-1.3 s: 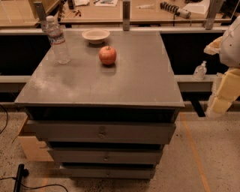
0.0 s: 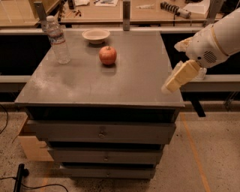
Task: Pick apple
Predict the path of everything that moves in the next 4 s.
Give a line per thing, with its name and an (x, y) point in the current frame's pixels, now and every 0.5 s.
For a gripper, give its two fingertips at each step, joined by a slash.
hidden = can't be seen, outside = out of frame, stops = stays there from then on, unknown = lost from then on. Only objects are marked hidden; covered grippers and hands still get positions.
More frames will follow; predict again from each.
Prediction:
robot gripper: (164, 91)/(176, 47) (153, 82)/(169, 41) (141, 72)/(162, 35) (130, 67)/(154, 32) (120, 67)/(143, 37) (110, 68)/(132, 41) (104, 66)/(122, 44) (101, 63)/(113, 47) (98, 61)/(106, 49)

